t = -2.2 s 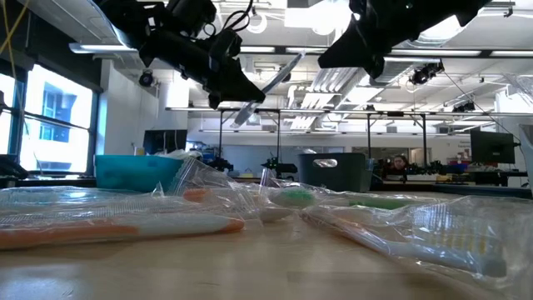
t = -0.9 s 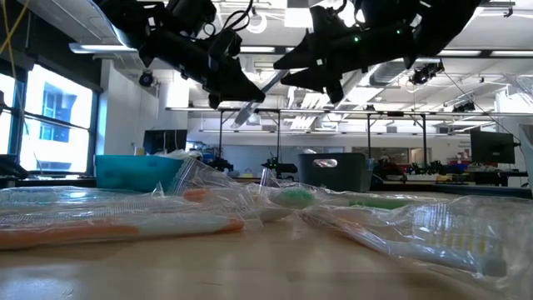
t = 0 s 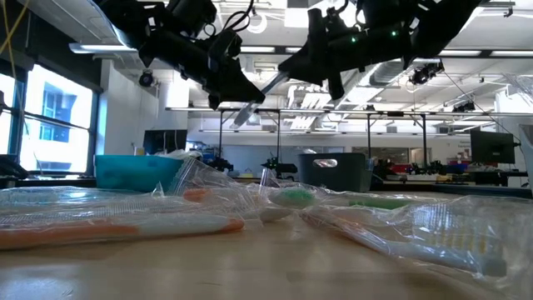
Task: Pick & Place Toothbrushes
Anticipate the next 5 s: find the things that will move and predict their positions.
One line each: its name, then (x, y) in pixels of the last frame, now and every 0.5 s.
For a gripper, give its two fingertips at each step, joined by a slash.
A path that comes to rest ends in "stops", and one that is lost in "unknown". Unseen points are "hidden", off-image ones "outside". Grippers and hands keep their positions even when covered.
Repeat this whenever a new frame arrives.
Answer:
wrapped light blue and white toothbrush: (268, 90) (267, 89) (268, 91) (268, 92) (277, 92) (338, 73) (440, 29) (488, 59) (526, 84) (523, 88) (521, 90)
robot's left gripper: (262, 101)/(263, 100) (262, 102)/(262, 101) (260, 106)/(262, 101) (261, 104)/(265, 97) (249, 99)/(252, 94) (206, 85)/(206, 79) (194, 88)/(193, 82) (192, 91)/(192, 85) stops
robot's right gripper: (279, 68)/(281, 72) (278, 68)/(279, 69) (278, 68)/(278, 69) (278, 69)/(279, 70) (286, 70)/(287, 71) (341, 52)/(341, 53) (413, 15)/(413, 17) (524, 33)/(525, 36) outside outside outside

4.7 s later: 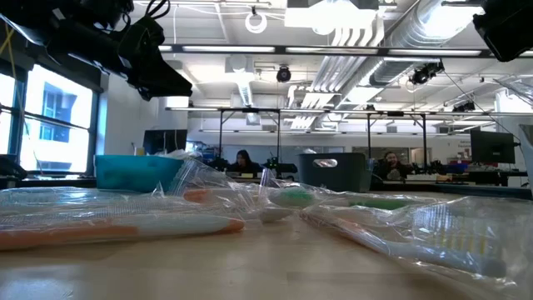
robot's left gripper: (191, 93)/(191, 87) (191, 93)/(191, 87) (191, 93)/(191, 87) (191, 93)/(191, 87) (191, 93)/(191, 87) (191, 94)/(191, 85) (191, 90)/(192, 80) (192, 91)/(192, 80) (217, 109)/(216, 104) (241, 109)/(237, 108) (252, 139)/(251, 139)
robot's right gripper: outside (472, 39)/(475, 53) (378, 40)/(377, 49) (346, 40)/(343, 47) (317, 66)/(315, 71) (309, 87)/(308, 91) (310, 90)/(310, 94) (312, 86)/(311, 90) (316, 84)/(316, 88) (320, 85)/(319, 90) (329, 45)/(326, 51)

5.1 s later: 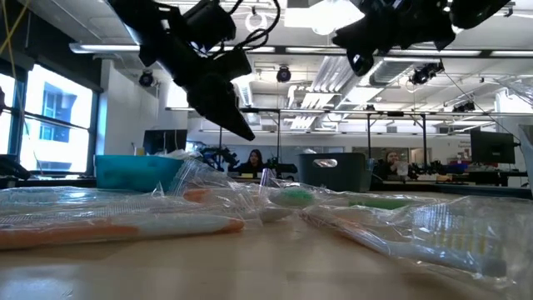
robot's left gripper: (251, 139)/(251, 139) (256, 160)/(256, 160) (260, 163)/(260, 163) (272, 174)/(272, 174) (253, 187)/(253, 187) (210, 200)/(210, 200) (195, 166)/(195, 166) (194, 138)/(194, 138) (149, 152)/(149, 152) (191, 151)/(191, 151) (201, 147)/(200, 148)
robot's right gripper: (334, 36)/(332, 42) (351, 23)/(346, 28) (354, 36)/(352, 38) (360, 28)/(358, 30) (360, 33)/(358, 35) (358, 37)/(356, 39) (358, 37)/(356, 39) (357, 49)/(355, 50) (358, 53)/(357, 55) stops

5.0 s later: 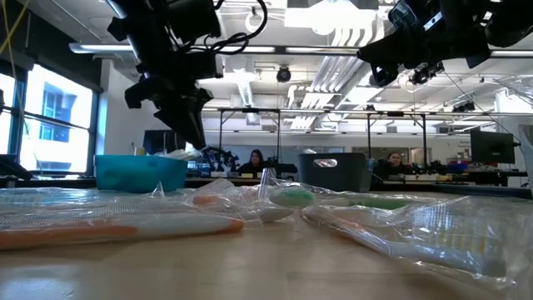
robot's left gripper: (201, 147)/(200, 148) (209, 144)/(198, 145) (204, 174)/(189, 176) (202, 198)/(186, 201) (201, 200)/(186, 203) (190, 203)/(183, 204) (195, 202)/(190, 203) (196, 202)/(192, 202) (197, 201)/(196, 201) (172, 219)/(171, 219) (171, 206)/(170, 206)
robot's right gripper: (358, 54)/(357, 55) (358, 53)/(357, 55) (358, 54)/(357, 56) (356, 59)/(355, 60) (356, 59)/(355, 61) (356, 59)/(355, 61) (356, 59)/(355, 61) (356, 59)/(355, 61) (356, 59)/(355, 61) (356, 61)/(355, 62) (357, 65)/(356, 67)

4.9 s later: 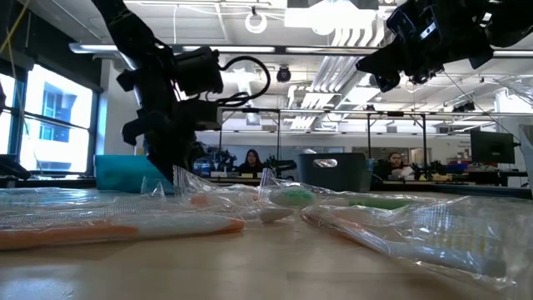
wrapped blue toothbrush: (198, 192) (197, 178) (216, 125) (227, 89) (217, 84) (212, 75) (214, 62) (214, 57) (214, 57) (215, 57) (219, 59)
robot's left gripper: (174, 209)/(173, 209) (179, 185)/(178, 185) (202, 134)/(201, 134) (215, 102)/(214, 102) (210, 102)/(210, 102) (203, 91)/(203, 90) (209, 72)/(209, 71) (209, 71)/(209, 70) (209, 72)/(209, 71) (209, 72)/(209, 71) (216, 73)/(216, 72)
robot's right gripper: (357, 65)/(356, 67) (357, 65)/(356, 67) (357, 65)/(356, 67) (358, 68)/(357, 69) (358, 67)/(357, 69) (340, 30)/(339, 31) (307, 46)/(307, 49) (269, 40)/(271, 53) (239, 38)/(243, 52) (231, 27)/(235, 41) (231, 26)/(234, 39)

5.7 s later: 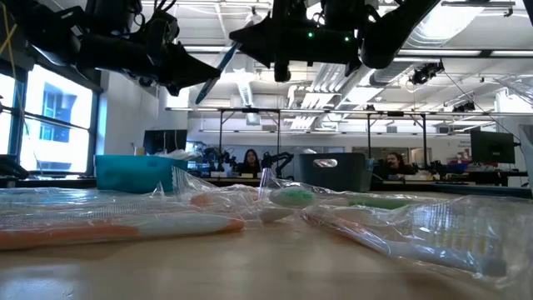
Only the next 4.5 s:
wrapped blue toothbrush: (224, 62) (224, 62) (224, 63) (224, 63) (254, 64) (291, 65) (350, 59) (423, 49) (498, 52) (525, 79)
robot's left gripper: (220, 76)/(220, 75) (220, 76)/(220, 75) (220, 77)/(220, 74) (220, 80)/(220, 73) (218, 89)/(217, 84) (214, 97)/(213, 92) (210, 106)/(209, 101) (209, 109)/(208, 105) (213, 98)/(213, 96) (216, 86)/(217, 84)
robot's right gripper: (231, 35)/(233, 41) (232, 38)/(232, 38) (232, 38)/(232, 39) (232, 39)/(232, 39) (232, 40)/(232, 41) (264, 51)/(264, 52) (347, 17)/(348, 18) (422, 22)/(422, 23) (508, 58)/(510, 60) outside

